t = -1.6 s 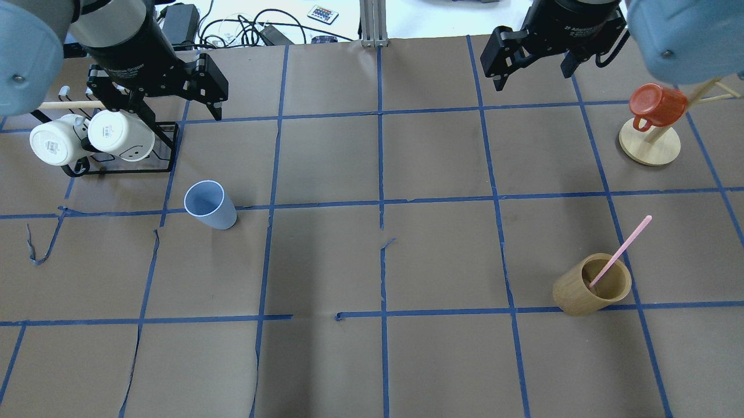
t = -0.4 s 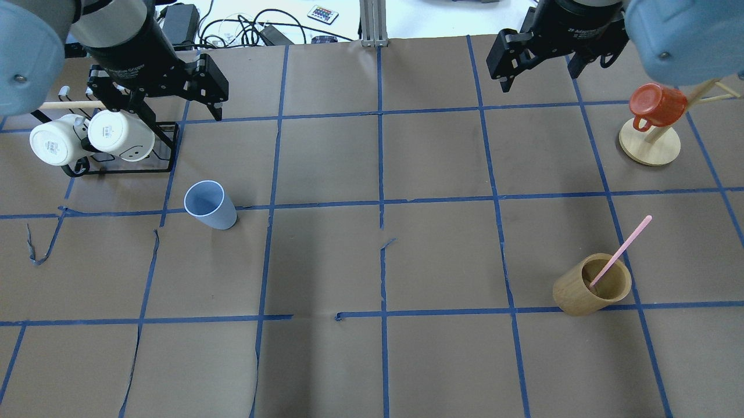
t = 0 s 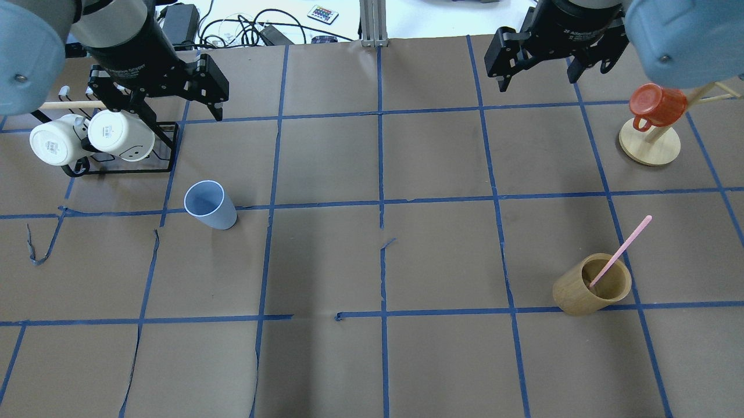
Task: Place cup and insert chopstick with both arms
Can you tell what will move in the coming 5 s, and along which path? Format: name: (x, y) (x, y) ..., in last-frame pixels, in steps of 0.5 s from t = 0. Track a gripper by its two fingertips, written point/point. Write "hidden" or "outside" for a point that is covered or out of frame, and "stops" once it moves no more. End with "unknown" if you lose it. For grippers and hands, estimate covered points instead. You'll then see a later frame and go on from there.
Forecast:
robot's right gripper: (504, 86)/(567, 78) (505, 90)/(570, 86) (537, 124)/(605, 120) (522, 138)/(587, 140) (588, 152)/(659, 158) (624, 191)/(691, 206) (621, 212)/(681, 228) (622, 219)/(676, 235) (623, 222)/(667, 236) (630, 227)/(656, 235) (633, 228)/(650, 234)

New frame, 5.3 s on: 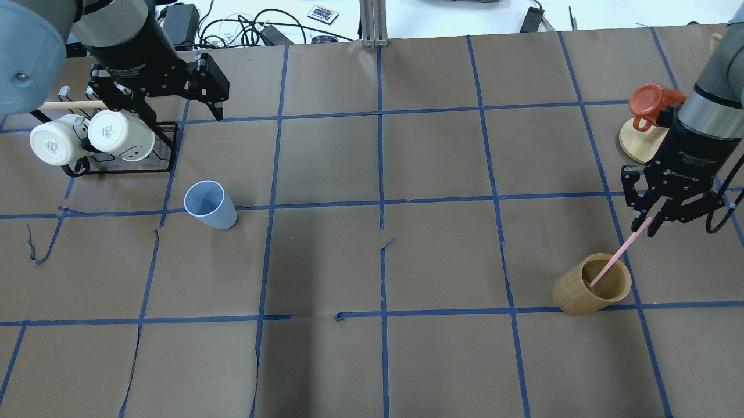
light blue cup: (210, 204) (210, 204) (210, 204) (210, 204) (210, 204) (210, 204) (210, 204) (210, 204) (210, 204) (210, 204) (240, 201)
pink chopstick: (621, 251) (631, 249) (632, 237) (629, 231) (626, 229) (632, 226) (646, 210) (649, 177) (628, 168) (620, 166) (616, 166)
wooden cylindrical holder: (592, 284) (606, 290) (608, 291) (603, 292) stops
robot's left gripper: (156, 126)/(216, 119) (155, 126)/(216, 119) (155, 126)/(216, 119) (155, 125)/(216, 118) (155, 125)/(216, 118) (155, 126)/(215, 120) (157, 144)/(212, 137) (152, 187)/(199, 183) (154, 199)/(197, 198) (167, 202)/(201, 201) (193, 207)/(197, 207)
robot's right gripper: (634, 229)/(649, 233) (641, 227)/(647, 229) (642, 216)/(648, 219) (638, 211)/(644, 214) (635, 207)/(641, 210) (648, 196)/(654, 198) (673, 169)/(680, 171) (680, 133)/(687, 135) (653, 122)/(660, 124) (647, 122)/(654, 124) (643, 122)/(650, 125)

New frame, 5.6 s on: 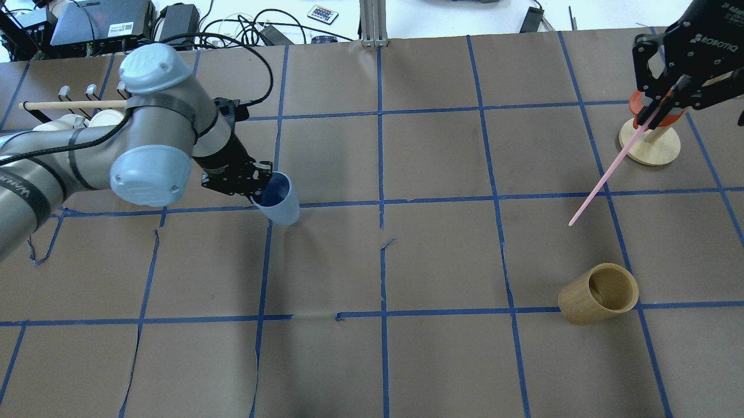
light blue cup: (276, 197) (351, 185) (390, 182) (386, 183) stops
pink chopstick: (613, 166) (613, 166) (602, 162) (557, 144) (512, 126) (470, 120) (419, 128) (398, 142) (401, 175) stops
robot's left gripper: (255, 203)/(257, 202) (344, 190)/(346, 189) (371, 188)/(373, 187) (364, 190)/(366, 189) (346, 177)/(370, 169) (270, 149)/(302, 144) (190, 137)/(232, 131) (169, 138)/(219, 129) (171, 137)/(224, 128) stops
robot's right gripper: (641, 123)/(647, 125) (640, 124)/(647, 126) (639, 122)/(646, 125) (609, 108)/(615, 111) (525, 94)/(531, 97) (480, 96)/(485, 100) (427, 105)/(431, 108) (407, 120)/(412, 124) (400, 119)/(422, 136) (412, 107)/(460, 133) (463, 112)/(523, 123)

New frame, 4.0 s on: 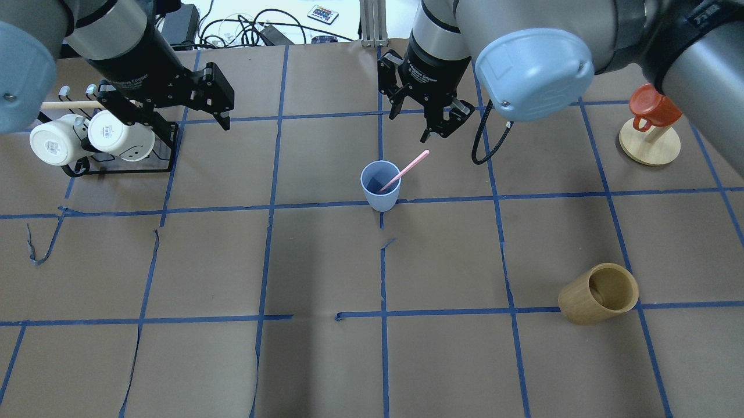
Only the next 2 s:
robot's right gripper: (401, 121)/(420, 135) (410, 107)/(455, 133) (458, 112)/(517, 125) (519, 118)/(583, 114) (549, 134)/(615, 122)

